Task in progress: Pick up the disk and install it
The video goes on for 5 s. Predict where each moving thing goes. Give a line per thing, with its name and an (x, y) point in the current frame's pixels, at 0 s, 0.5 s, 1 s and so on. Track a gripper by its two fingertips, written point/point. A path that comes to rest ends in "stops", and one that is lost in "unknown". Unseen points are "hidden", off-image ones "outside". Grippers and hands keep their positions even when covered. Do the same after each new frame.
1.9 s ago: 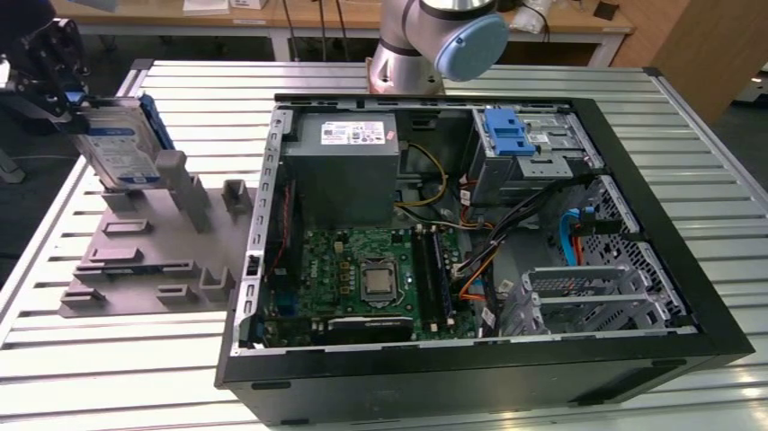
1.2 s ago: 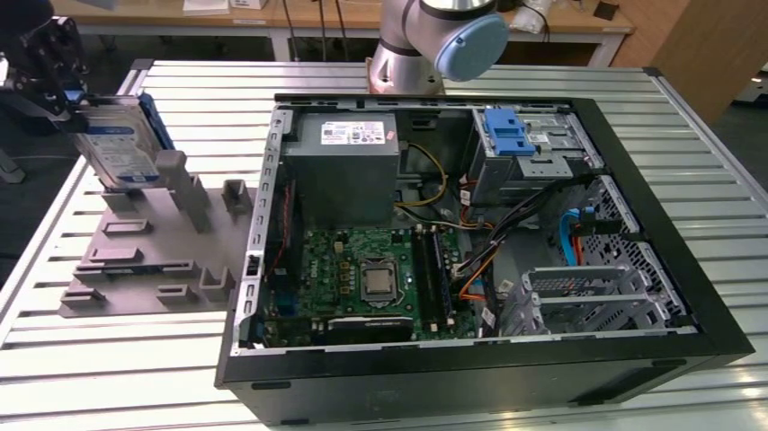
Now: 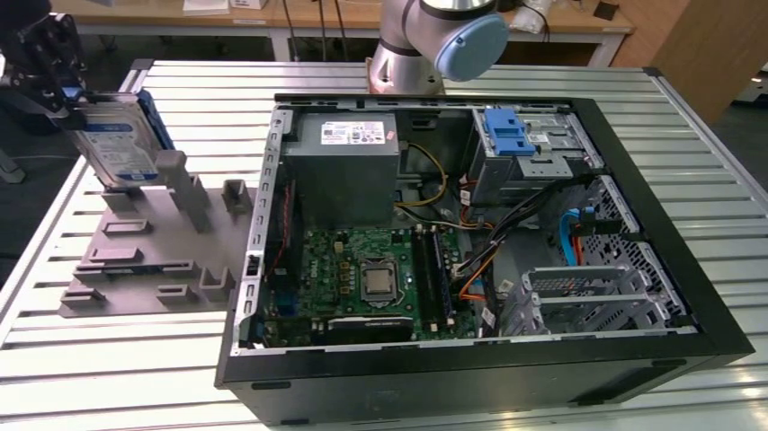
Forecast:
hard disk in blue caddy: (121, 139) (120, 138) (120, 137) (119, 135) (117, 134) (116, 132) (115, 130) (113, 128) stops
gripper: (84, 112)/(74, 127) (83, 111)/(74, 125) (82, 109)/(73, 124) (81, 108)/(72, 123) (80, 106)/(70, 121) (78, 104)/(69, 119) (77, 102)/(68, 117) (76, 100)/(66, 115) (75, 98)/(65, 113) stops

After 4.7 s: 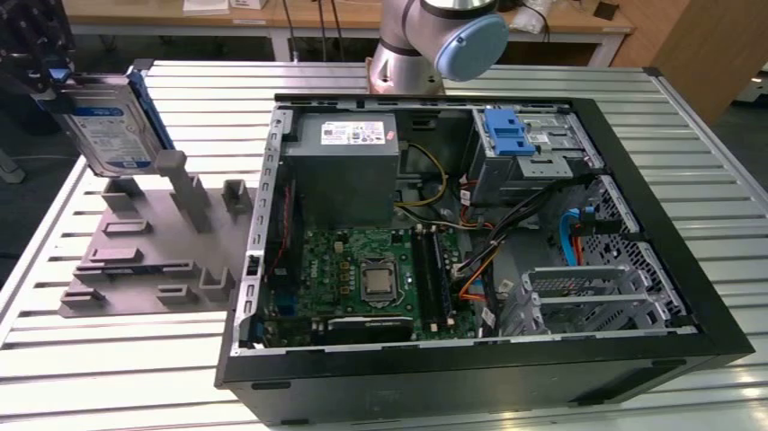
hard disk in blue caddy: (112, 125) (111, 123) (110, 122) (109, 121) (108, 119) (107, 118) (106, 116) (105, 114) stops
gripper: (73, 96)/(63, 110) (72, 94)/(62, 109) (71, 92)/(61, 107) (70, 91)/(60, 105) (68, 89)/(58, 104) (67, 87)/(57, 102) (66, 85)/(56, 100) (65, 84)/(55, 99) (64, 82)/(54, 97) stops

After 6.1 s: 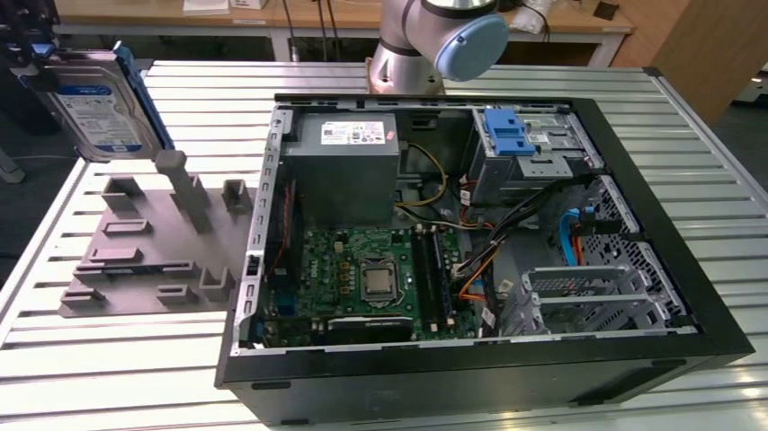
hard disk in blue caddy: (100, 105) (99, 104) (98, 102) (97, 100) (96, 99) (95, 97) (94, 96) (92, 93) (91, 91) stops
gripper: (58, 73)/(47, 88) (57, 71)/(46, 86) (56, 69)/(45, 84) (54, 67)/(43, 82) (53, 65)/(42, 80) (52, 63)/(40, 78) (51, 62)/(39, 76) (49, 59)/(37, 74) (47, 56)/(35, 71) stops

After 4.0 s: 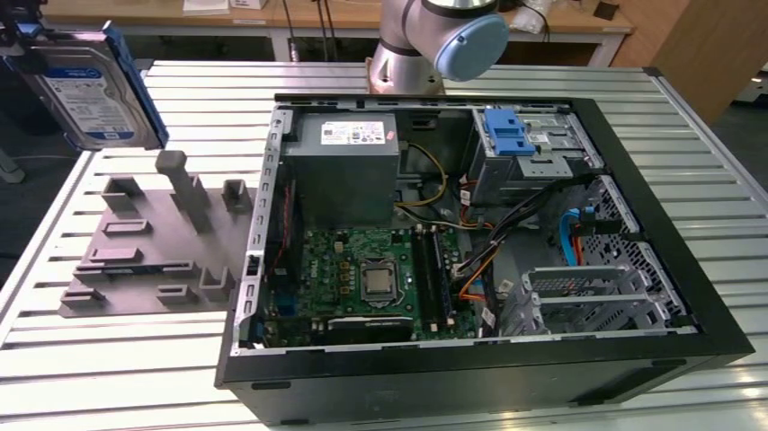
hard disk in blue caddy: (91, 91) (89, 88) (88, 86) (88, 85) (86, 82) (84, 80) (82, 77) (80, 74) (79, 70) (77, 67) (75, 64)
gripper: (47, 56)/(35, 71) (45, 54)/(33, 68) (44, 52)/(32, 66) (43, 50)/(31, 64) (41, 47)/(28, 61) (38, 43)/(26, 58) (36, 40)/(24, 54) (34, 37)/(21, 51) (32, 33)/(19, 48) (29, 29)/(16, 44) (27, 25)/(13, 39)

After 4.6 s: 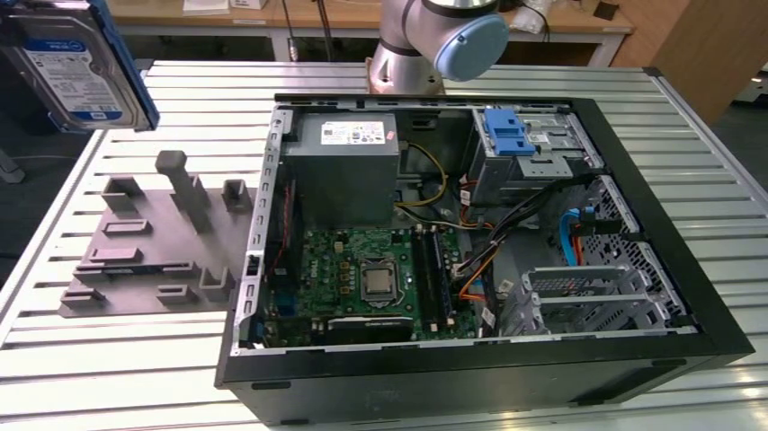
hard disk in blue caddy: (77, 66) (75, 63) (73, 61) (71, 58) (70, 55) (68, 52) (66, 49) (65, 46) (63, 44) (61, 40) (59, 35)
gripper: (29, 29)/(15, 43) (26, 24)/(13, 39) (24, 21)/(10, 35) (22, 18)/(8, 32) (19, 14)/(5, 28) (17, 11)/(3, 25) (14, 7)/outside (12, 3)/outside (10, 0)/outside outside outside

